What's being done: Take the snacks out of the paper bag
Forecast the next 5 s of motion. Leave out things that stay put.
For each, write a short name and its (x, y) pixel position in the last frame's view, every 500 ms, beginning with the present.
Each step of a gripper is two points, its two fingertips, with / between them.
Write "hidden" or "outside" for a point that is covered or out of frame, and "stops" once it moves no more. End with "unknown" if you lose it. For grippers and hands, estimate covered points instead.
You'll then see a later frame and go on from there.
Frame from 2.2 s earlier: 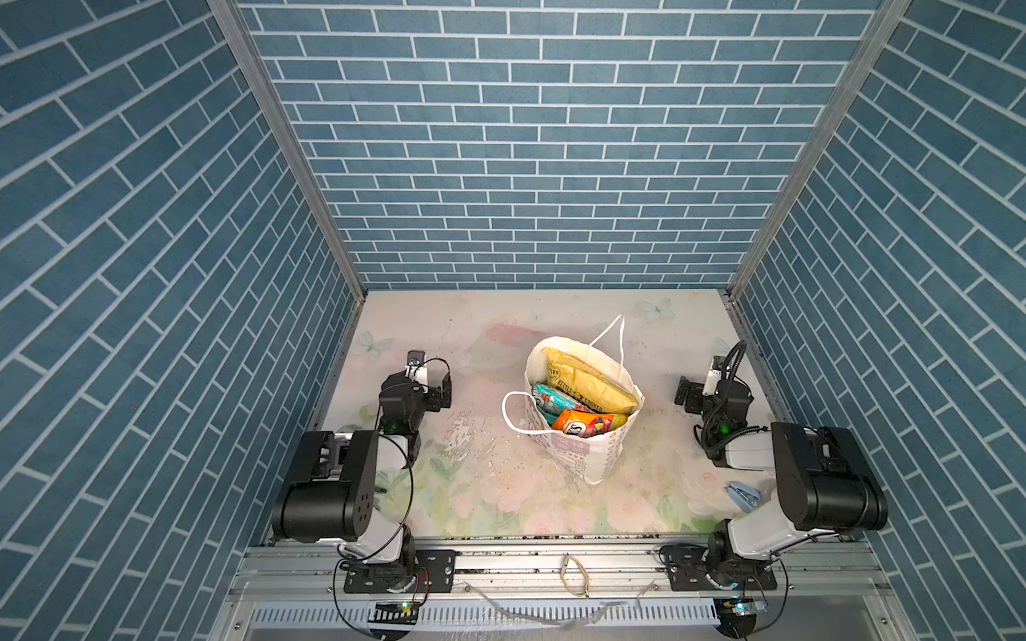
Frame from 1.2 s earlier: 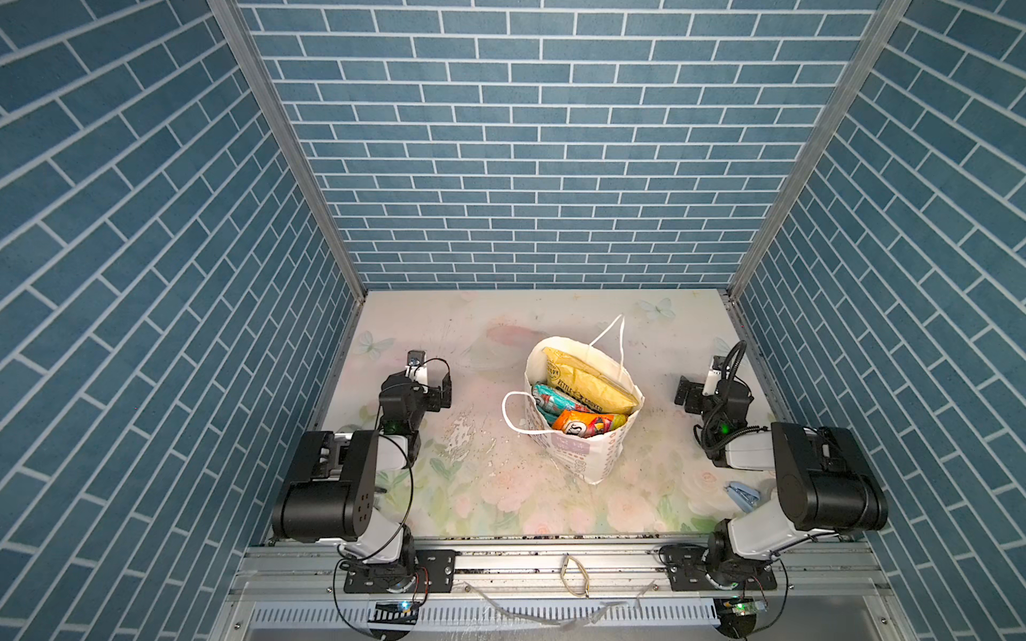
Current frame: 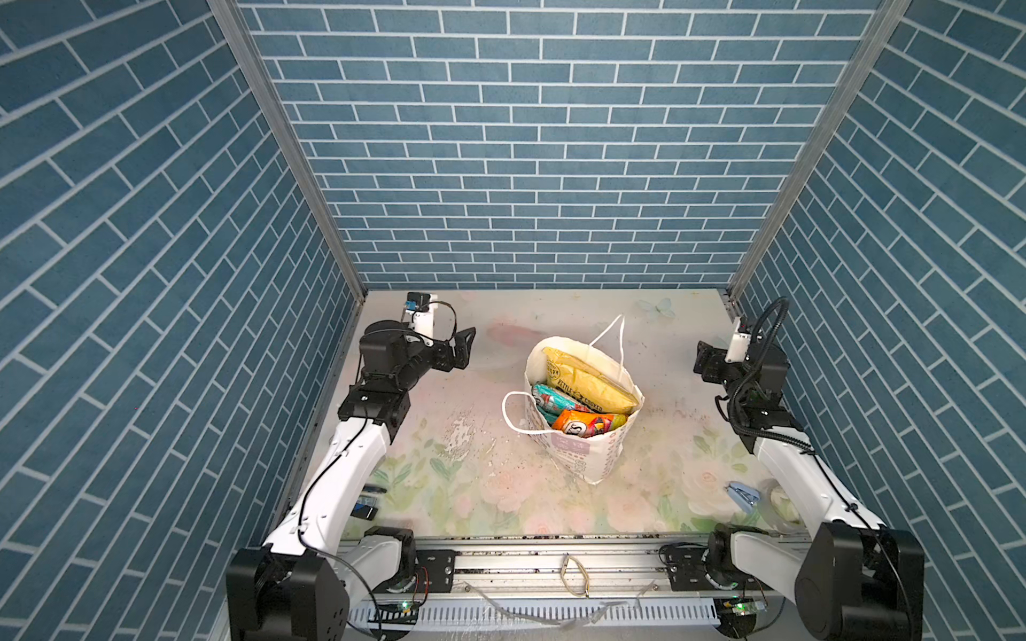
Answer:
orange Fox's candy packet: (588, 428) (588, 428) (588, 428) (588, 428) (588, 428) (588, 428) (587, 427) (585, 423) (581, 412) (586, 375) (654, 320)
robot's right gripper: (700, 344)/(734, 350) (687, 331)/(715, 333) (642, 357)/(652, 344) (573, 410)/(578, 400) (579, 418)/(584, 407) (573, 420)/(579, 408) (572, 415)/(572, 414) (571, 409)/(571, 409) (574, 393)/(574, 393) (587, 359)/(587, 359) (672, 302)/(672, 302)

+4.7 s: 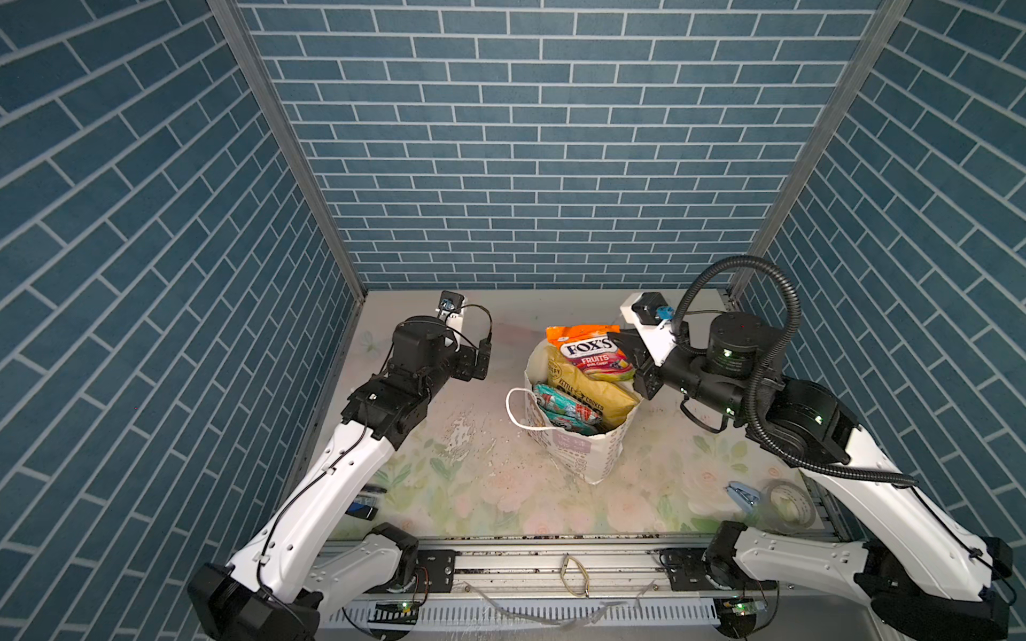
orange Fox's candy packet: (592, 354) (686, 314) (718, 344) (670, 392) (661, 399) (652, 405) (644, 410) stops
teal Fox's candy packet: (566, 405) (566, 407) (566, 407) (566, 407) (566, 407) (566, 407) (566, 407) (566, 408) (566, 409) (556, 399) (549, 387)
green snack packet: (564, 421) (564, 421) (564, 421) (564, 421) (564, 421) (564, 421) (564, 421) (564, 421) (564, 421) (552, 410) (543, 397)
robot's left gripper: (443, 328)/(489, 341) (434, 320)/(482, 334) (442, 323)/(488, 338) (443, 324)/(489, 339) (447, 327)/(492, 343) (461, 336)/(503, 353) (500, 334)/(522, 346) (518, 354)/(538, 366) (529, 360)/(531, 361) (529, 343)/(531, 344) (543, 325)/(544, 326)
robot's right gripper: (610, 333)/(610, 333) (722, 293)/(722, 293) (725, 321)/(725, 321) (666, 366)/(666, 366) (651, 369)/(651, 369) (659, 377)/(672, 382) (665, 355)/(677, 358) (650, 372)/(662, 372) (649, 381)/(663, 380) (632, 434)/(644, 437) (604, 438)/(615, 441)

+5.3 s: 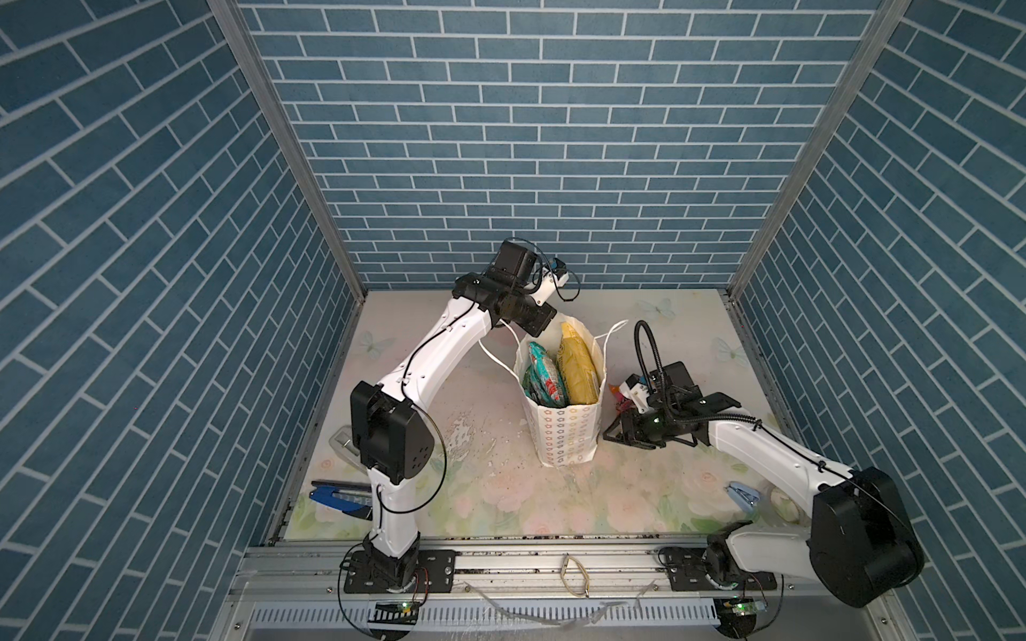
teal Fox's candy packet: (547, 378) (548, 377) (548, 377) (548, 377) (548, 378) (547, 379) (547, 379) (549, 376) (552, 363) (554, 337) (521, 304)
robot's left gripper: (548, 317)/(549, 318) (541, 309)/(550, 315) (515, 266)/(526, 273) (522, 316)/(539, 327) (532, 334)/(553, 344) (526, 347)/(545, 354) (532, 351)/(544, 355) (541, 352)/(542, 352) (547, 337)/(547, 338) (550, 313)/(551, 313) (519, 278)/(520, 278)
robot's right gripper: (604, 437)/(615, 440) (612, 413)/(624, 416) (626, 400)/(639, 403) (638, 374)/(651, 377) (643, 365)/(657, 367) stops

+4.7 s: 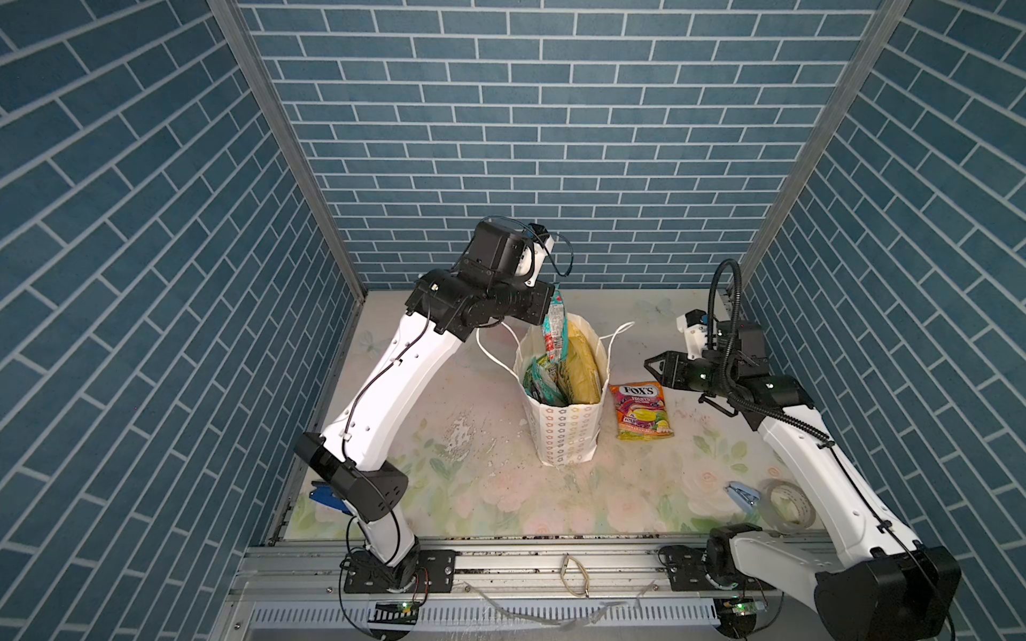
teal Fox's candy packet: (555, 325) (492, 291) (441, 337) (441, 404) (464, 410) (476, 408) (490, 407) stops
robot's left gripper: (547, 296)/(548, 296) (477, 258)/(478, 258) (421, 294)/(422, 295) (436, 375)/(436, 375) (463, 376)/(464, 376) (477, 368)/(485, 368) (453, 357)/(461, 356) (466, 342)/(477, 343) (515, 343)/(529, 348) (508, 343)/(521, 347) (509, 349)/(517, 351)
robot's right gripper: (646, 363)/(659, 365) (646, 364)/(659, 366) (646, 363)/(659, 365) (646, 364)/(659, 367) (648, 368)/(662, 370) (649, 369)/(663, 371) (653, 370)/(668, 372) (666, 337)/(683, 337) (623, 320)/(637, 314) (569, 339)/(584, 329) (567, 351)/(584, 340)

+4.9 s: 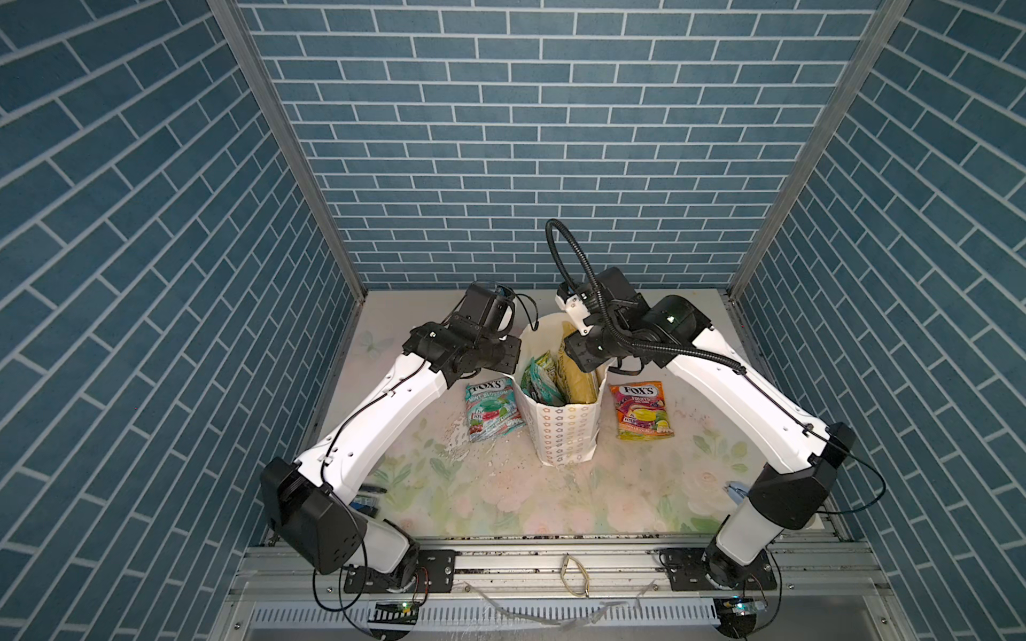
yellow chips bag: (575, 370) (575, 373) (576, 374) (577, 374) (576, 370) (579, 365) (577, 356) (575, 346) (577, 338) (584, 327) (593, 300)
robot's left gripper: (505, 350)/(515, 352) (519, 349)/(520, 349) stops
robot's right gripper: (566, 352)/(583, 341) (572, 357)/(589, 345) (573, 362)/(586, 351) (579, 358)/(580, 358) (577, 351)/(577, 351) (573, 350)/(573, 350) (570, 337)/(570, 337) (571, 324)/(571, 324) (576, 316)/(576, 316) (594, 301)/(594, 301) (609, 276)/(609, 276)

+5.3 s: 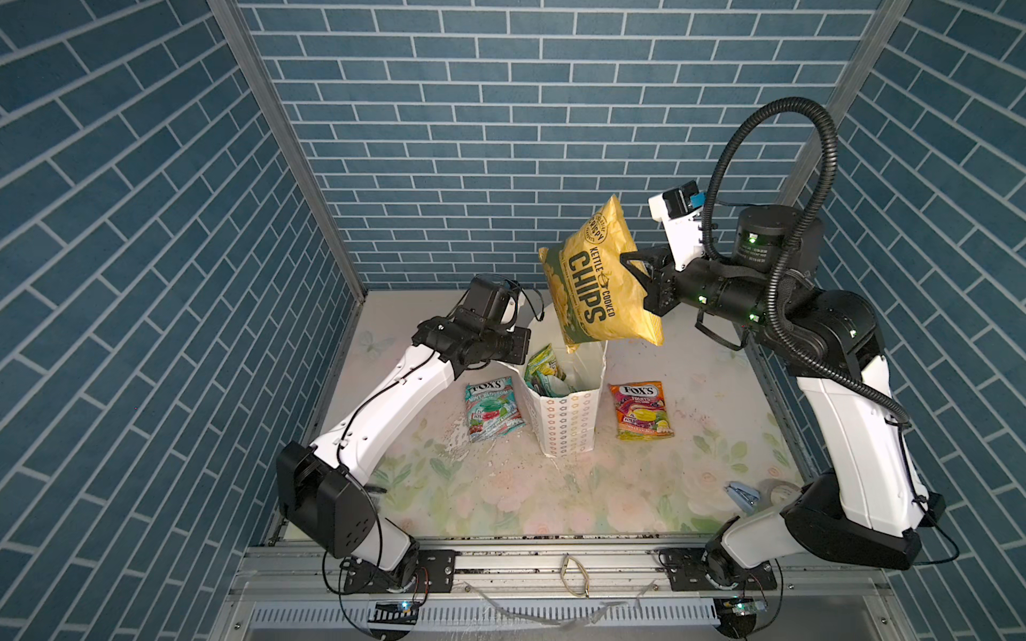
yellow chips bag: (600, 279) (631, 242) (682, 214) (719, 245) (691, 308) (643, 310) (620, 320) (639, 338) (645, 347) stops
robot's right gripper: (622, 257)/(622, 257) (659, 224)/(659, 224) (721, 187)/(721, 187) (747, 221)/(747, 221) (704, 286)/(704, 286) (645, 289)/(645, 289) (640, 299)/(640, 299) (673, 332)/(673, 332) (681, 345)/(688, 346) (684, 327)/(698, 330) (652, 344)/(666, 346)

